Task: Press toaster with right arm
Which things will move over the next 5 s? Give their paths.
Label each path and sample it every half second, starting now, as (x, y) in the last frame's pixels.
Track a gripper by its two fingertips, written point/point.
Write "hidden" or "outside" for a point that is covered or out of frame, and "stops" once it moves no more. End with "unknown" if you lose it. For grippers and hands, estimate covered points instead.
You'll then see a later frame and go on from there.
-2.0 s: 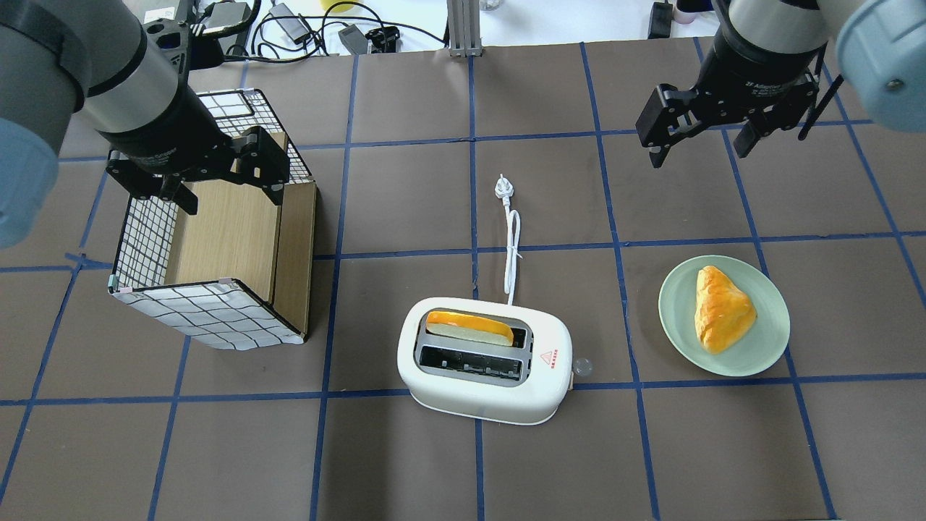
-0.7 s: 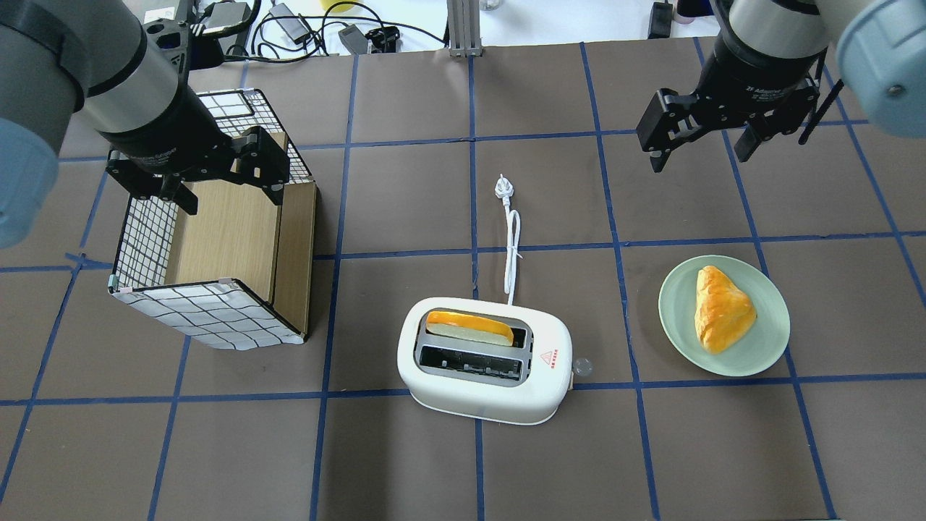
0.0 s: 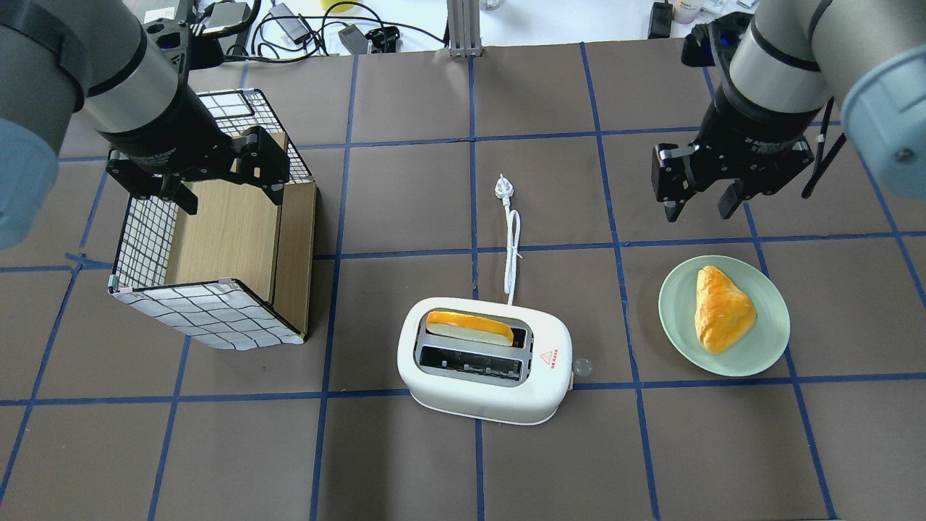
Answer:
robot's right gripper: (668, 220)/(724, 218) (655, 285)/(657, 285) (613, 325)/(613, 325) (594, 350)/(594, 350) (590, 360)/(591, 360) (590, 363)/(590, 363) (588, 368)/(588, 368) (586, 369)/(586, 369) (585, 365)/(586, 365) (584, 364)/(584, 365) (584, 375)/(584, 375)

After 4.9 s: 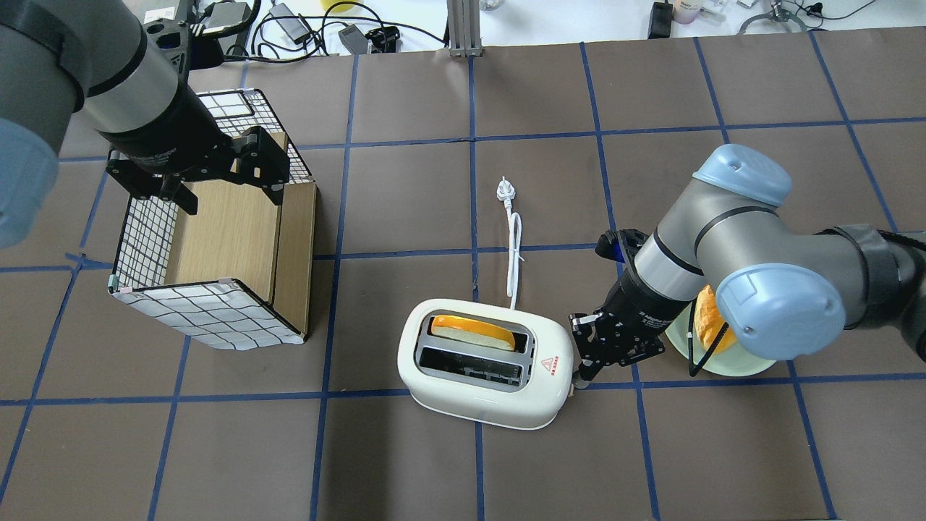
robot's right gripper: (584, 373)/(584, 373) (581, 382)/(581, 382) (579, 380)/(579, 380) (580, 375)/(580, 375) (589, 326)/(589, 326) (619, 254)/(634, 258) (646, 162)/(716, 163) (666, 137)/(746, 125) (665, 129)/(745, 110) (654, 124)/(732, 109) (651, 117)/(729, 105)

